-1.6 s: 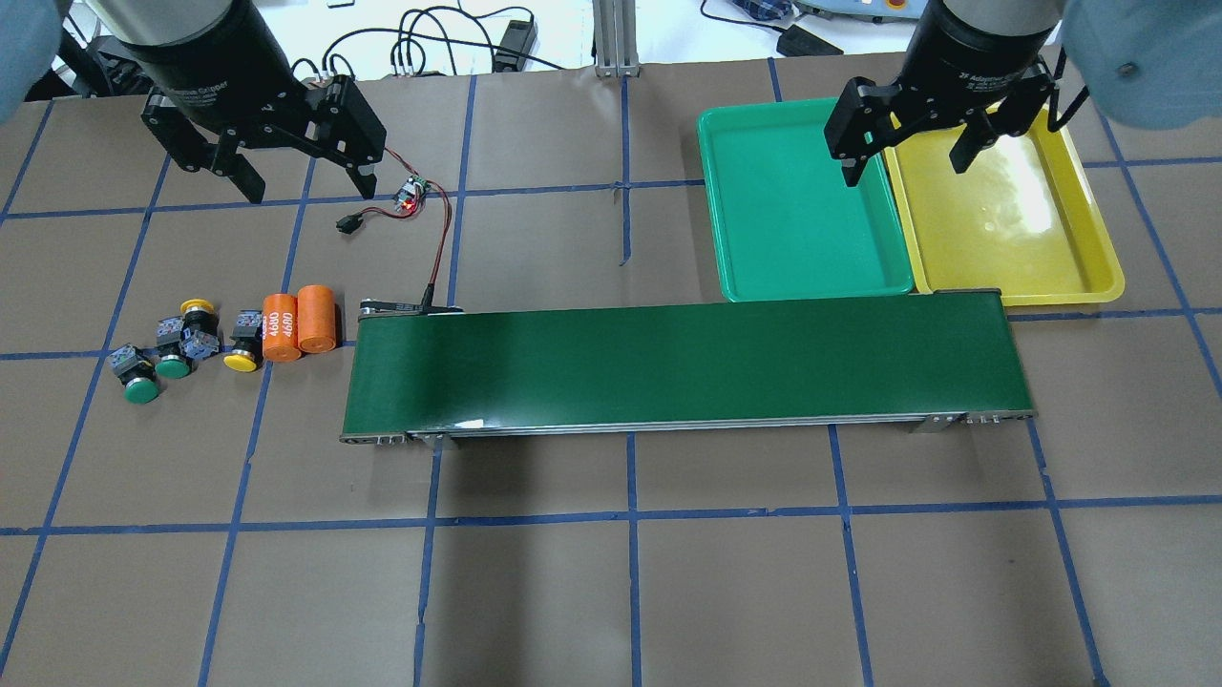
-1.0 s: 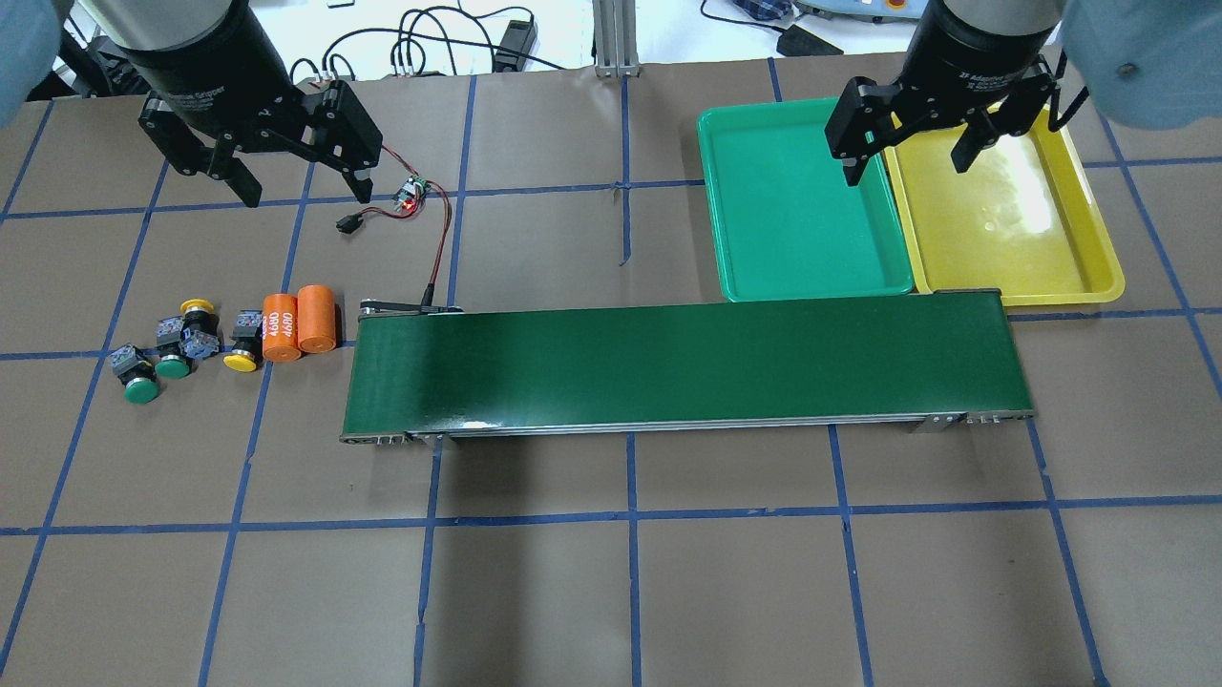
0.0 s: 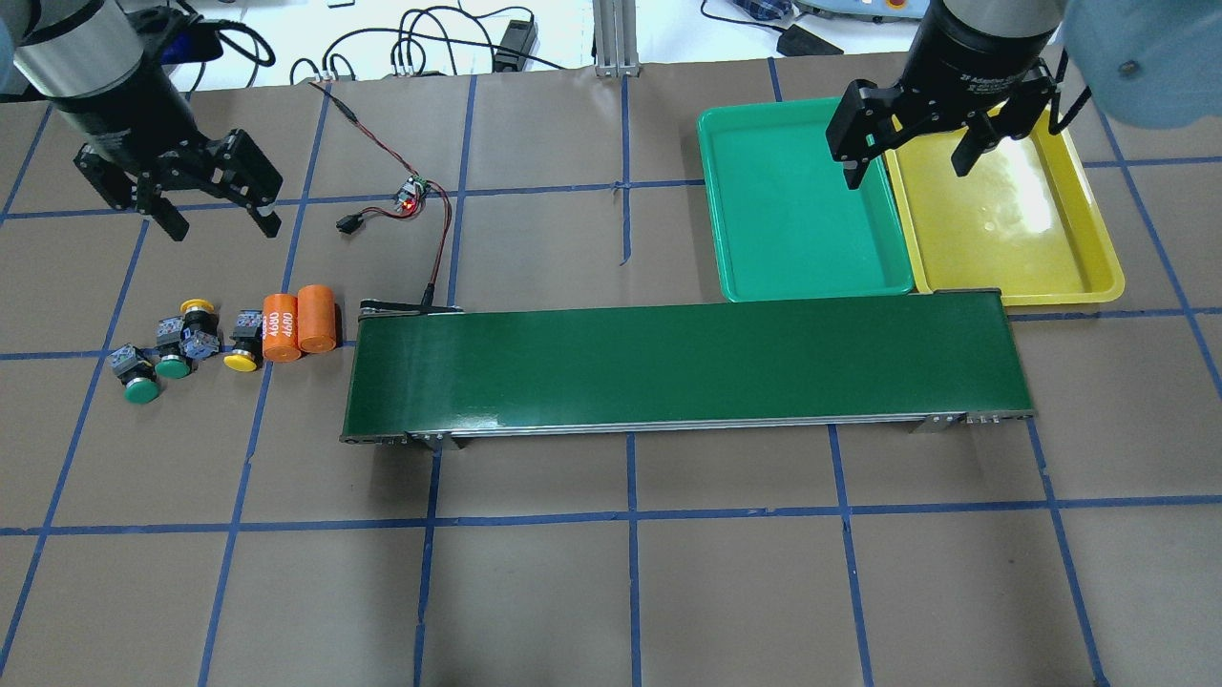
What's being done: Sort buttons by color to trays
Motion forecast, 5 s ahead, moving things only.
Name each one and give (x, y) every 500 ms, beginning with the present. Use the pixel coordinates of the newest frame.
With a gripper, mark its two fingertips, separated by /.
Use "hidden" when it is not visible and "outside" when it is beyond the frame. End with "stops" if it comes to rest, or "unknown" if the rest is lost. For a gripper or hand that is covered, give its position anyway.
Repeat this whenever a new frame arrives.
robot's left gripper: (187, 235)/(272, 231) (155, 269)/(223, 271) (155, 276)/(211, 288) (170, 292)/(216, 309) (189, 308)/(234, 332) (199, 317)/(243, 340) (203, 320)/(248, 343) (213, 325)/(258, 346) (219, 331)/(263, 350) (233, 339)/(260, 350) (222, 321)/(243, 331)

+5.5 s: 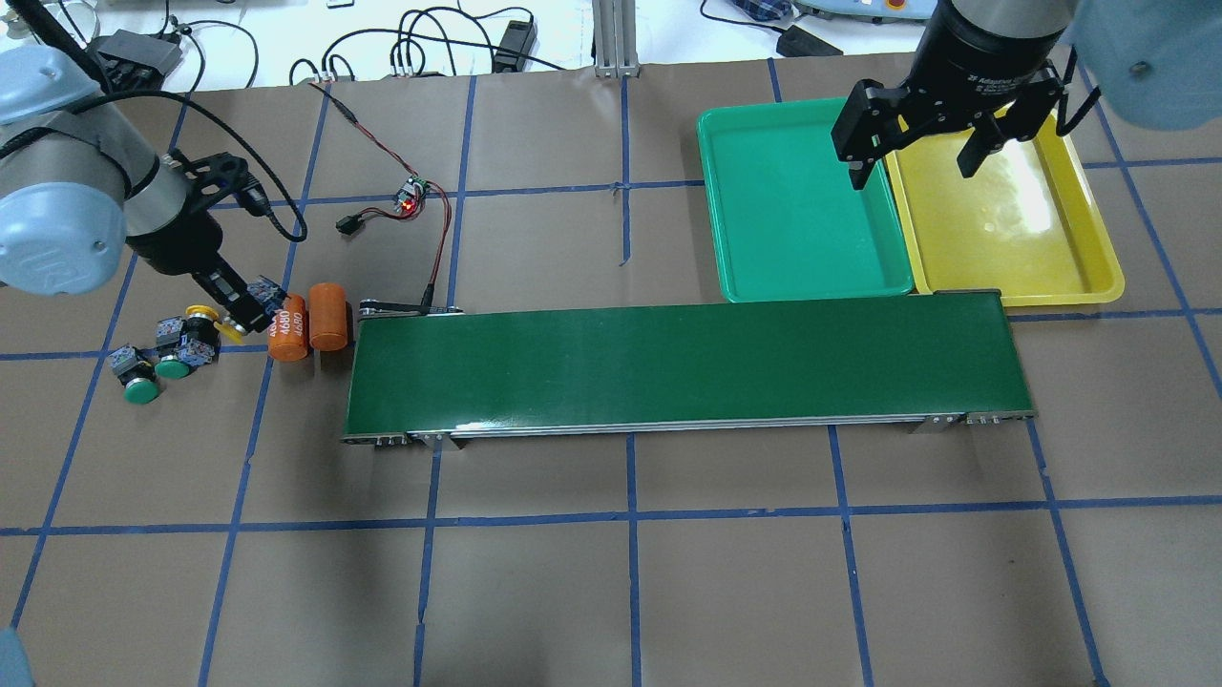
yellow push button: (250, 309) (374, 337) (419, 352) (426, 361) (438, 359) (454, 357) (469, 355) (485, 355) (502, 355) (521, 355) (538, 354)
robot's left gripper: (253, 310)/(268, 327) (377, 331)/(380, 357) (421, 342)/(414, 370) (429, 345)/(420, 374) (404, 290)/(387, 356) (273, 270)/(267, 333) (199, 292)/(192, 350) (188, 299)/(185, 355) (192, 303)/(188, 357) (200, 328)/(194, 378) (210, 331)/(207, 379)
robot's right gripper: (858, 180)/(958, 170) (862, 176)/(963, 165) (876, 162)/(983, 149) (871, 160)/(978, 149) (869, 163)/(976, 152) (864, 167)/(970, 157) (864, 167)/(969, 158) (864, 165)/(969, 156) (867, 167)/(973, 157) (859, 183)/(961, 170) (860, 255)/(938, 219)

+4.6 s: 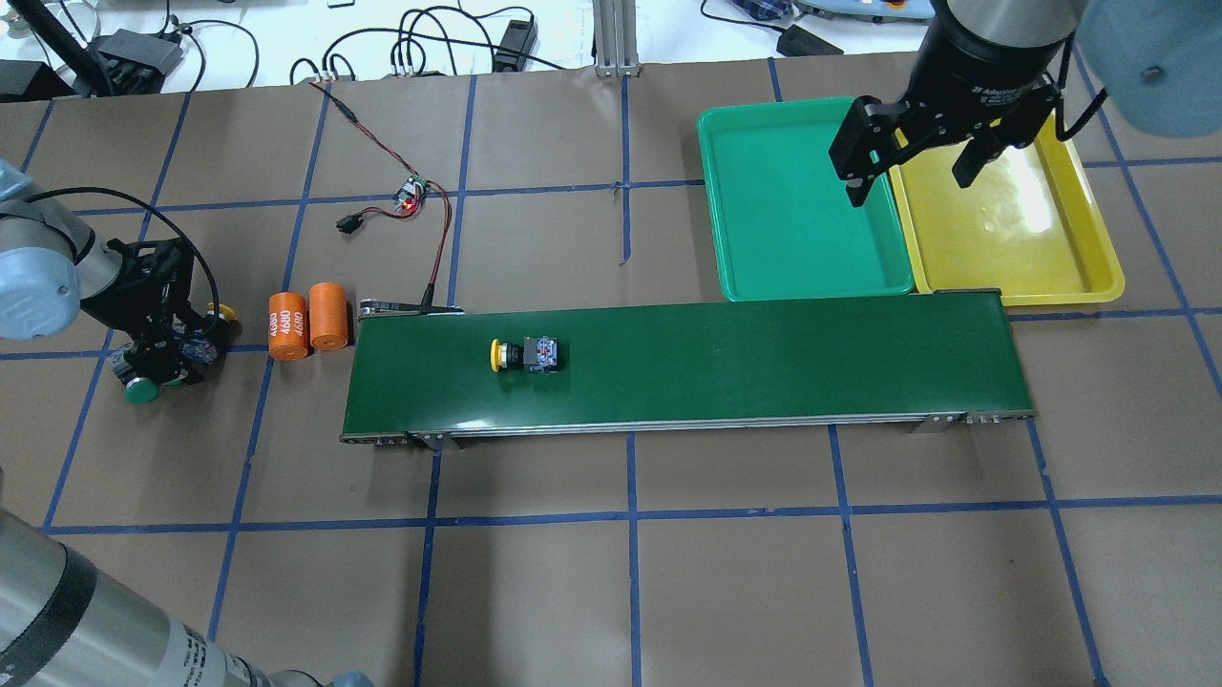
yellow push button: (525, 355) (543, 353) (559, 353) (575, 353) (591, 353) (609, 351) (627, 351) (644, 351) (660, 351) (678, 349) (694, 349)
yellow push button: (208, 336) (201, 334) (210, 326) (221, 318) (249, 311) (356, 316) (409, 347) (437, 354) (456, 353) (472, 353) (489, 351)
robot's left gripper: (203, 330)/(198, 380) (213, 329)/(212, 377) (220, 333)/(223, 375) (228, 338)/(230, 354) (260, 308)/(259, 328) (374, 319)/(370, 341) (421, 346)/(418, 375) (417, 314)/(410, 381) (304, 276)/(307, 340) (192, 287)/(219, 334) (134, 311)/(181, 338)
robot's right gripper: (856, 199)/(954, 182) (870, 273)/(939, 228) (952, 314)/(988, 250) (989, 352)/(990, 278) (975, 380)/(964, 305) (958, 376)/(945, 304) (924, 369)/(909, 299) stops

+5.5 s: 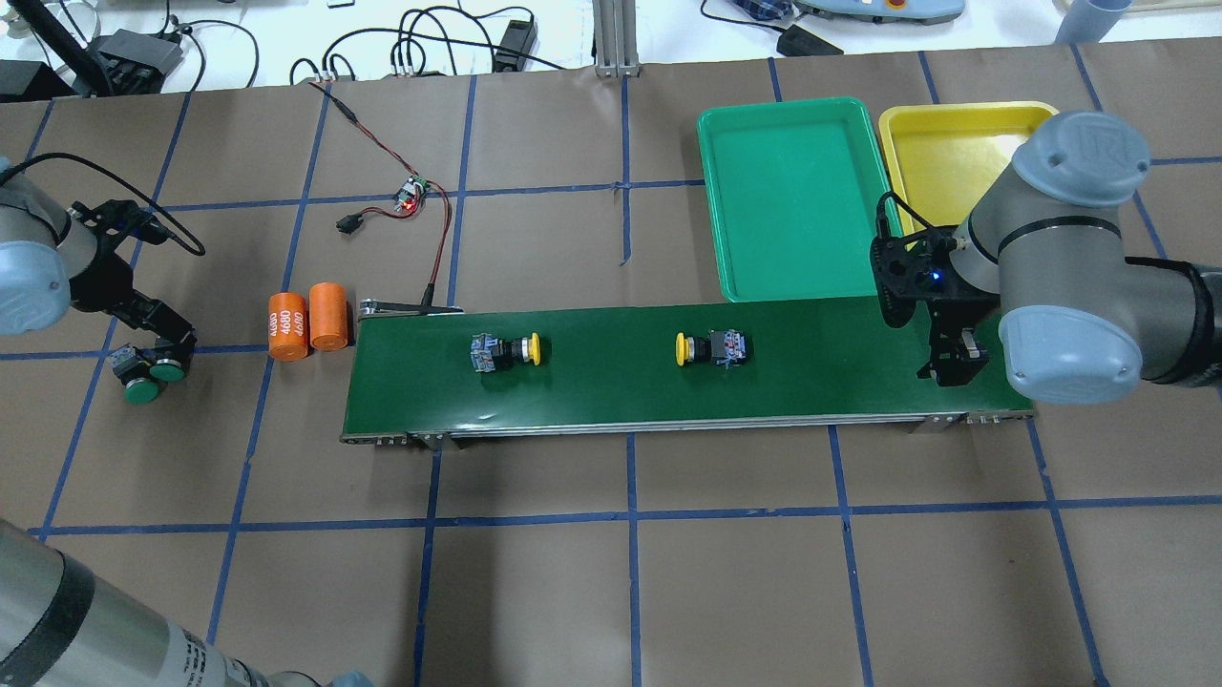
yellow push button: (710, 349) (726, 347) (744, 347) (760, 347) (776, 345) (792, 345) (807, 344) (821, 342) (834, 320) (863, 250) (927, 202)
yellow push button: (506, 351) (522, 351) (538, 351) (552, 349) (568, 349) (584, 347) (600, 347) (616, 347) (632, 347) (647, 346) (662, 345)
green push button: (172, 351) (170, 353) (175, 341) (240, 322) (320, 317) (398, 318) (428, 335) (458, 352) (483, 363) (497, 362) (511, 361)
robot's left gripper: (142, 325)/(190, 345) (162, 332)/(198, 346) (176, 324)/(200, 334) (250, 300)/(272, 319) (331, 296)/(340, 324) (417, 306)/(413, 338) (459, 331)/(452, 364) (470, 310)/(460, 378) (328, 261)/(329, 326) (241, 270)/(264, 322) (198, 317)/(244, 337)
robot's right gripper: (924, 371)/(907, 302) (910, 370)/(893, 300) (889, 370)/(874, 300) (878, 371)/(863, 303) (866, 371)/(851, 303) (855, 373)/(842, 307) (850, 373)/(839, 314) (850, 371)/(839, 320) (852, 341)/(846, 312) (871, 263)/(867, 234) (939, 216)/(937, 188)

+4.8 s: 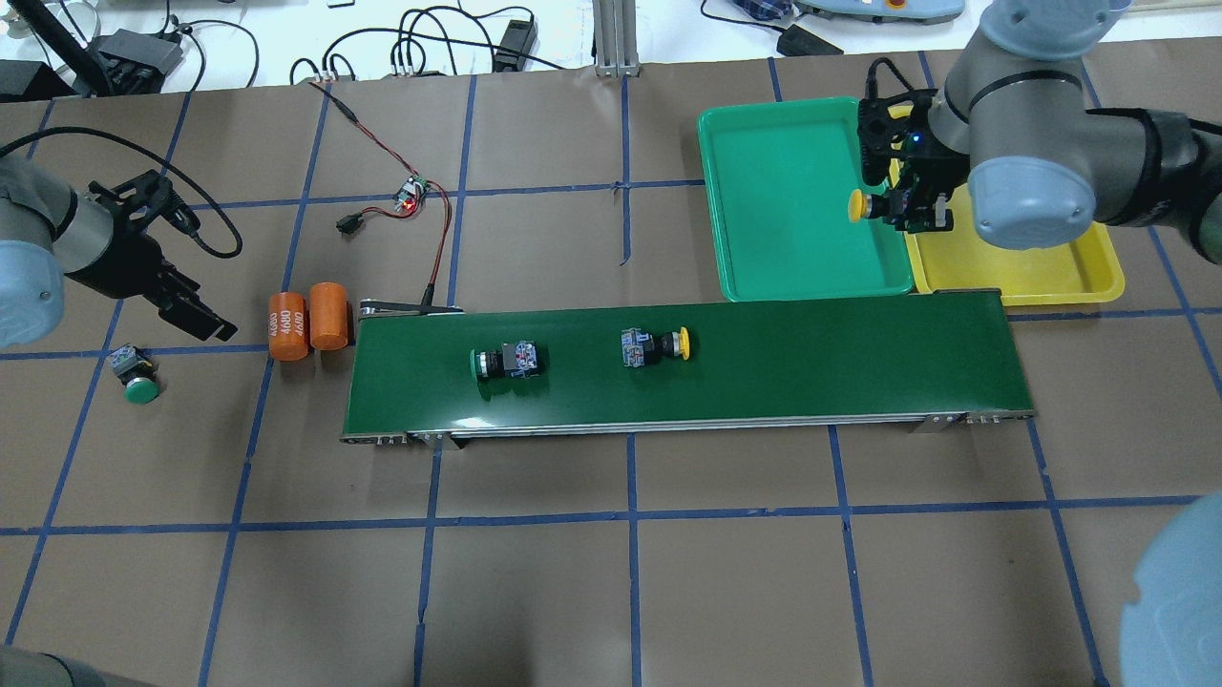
yellow push button: (888, 206) (961, 204) (974, 236) (981, 250) (981, 250) hidden hidden (981, 250) stops
yellow push button: (655, 345) (671, 345) (686, 344) (701, 343) (716, 343) (732, 342) (748, 342) (764, 342) (781, 341) (798, 336) (830, 291)
green push button: (504, 361) (520, 361) (535, 361) (550, 359) (565, 359) (581, 358) (597, 357) (613, 357) (630, 357) (647, 355) (663, 355)
orange cylinder marked 4680: (288, 326) (288, 326) (288, 326) (288, 326) (285, 328) (276, 324) (283, 316) (304, 308) (412, 347) (466, 359) (467, 358)
robot's left gripper: (198, 294)/(233, 332) (216, 330)/(268, 336) (238, 342)/(296, 330) (245, 348)/(302, 330) (259, 349)/(307, 334) (264, 340)/(295, 332) (254, 323)/(284, 322) (288, 312)/(313, 326) (400, 343)/(410, 376) (454, 349)/(450, 386) (458, 344)/(451, 379)
robot's right gripper: (904, 226)/(902, 198) (975, 221)/(972, 193) (1008, 235)/(1003, 208) (1022, 243)/(1012, 187) (1008, 275)/(991, 209) (928, 342)/(914, 274) (865, 367)/(853, 298) (826, 375)/(816, 306) (797, 368)/(792, 300) (793, 357)/(789, 313) (817, 307)/(815, 283)

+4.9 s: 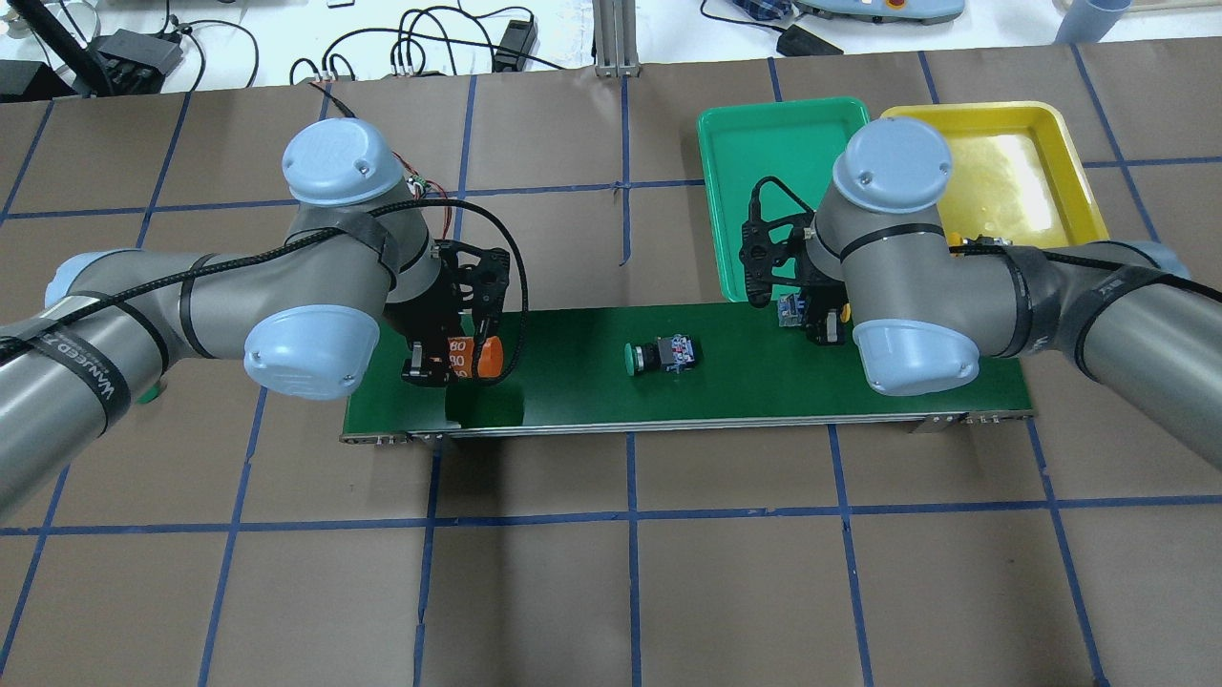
yellow push button: (813, 309) (905, 209) (935, 204) (959, 208) hidden hidden hidden hidden hidden hidden hidden
green push button: (661, 355) (676, 353) (693, 353) (710, 353) (727, 352) (743, 351) (759, 351) (775, 351) (790, 350) (805, 331) (824, 266)
orange cylinder marked 4680: (466, 357) (475, 362) (489, 361) (504, 359) (520, 358) (535, 357) (551, 357) (567, 356) (583, 355) (598, 355) (613, 354)
robot's left gripper: (457, 344)/(450, 380) (456, 341)/(449, 382) (401, 300)/(398, 365) (302, 242)/(322, 298) (291, 251)/(340, 280) (284, 283)/(345, 284) (285, 307)/(347, 296) (286, 313)/(347, 297) (293, 324)/(352, 305) (307, 326)/(339, 315) (284, 311)/(317, 305)
robot's right gripper: (809, 322)/(807, 298) (890, 225)/(890, 201) (967, 200)/(965, 178) (980, 208)/(975, 168) (991, 218)/(982, 155) (966, 300)/(950, 234) (896, 346)/(879, 278) (853, 361)/(837, 293) (834, 374)/(821, 307) (823, 374)/(812, 320) (836, 315)/(831, 285)

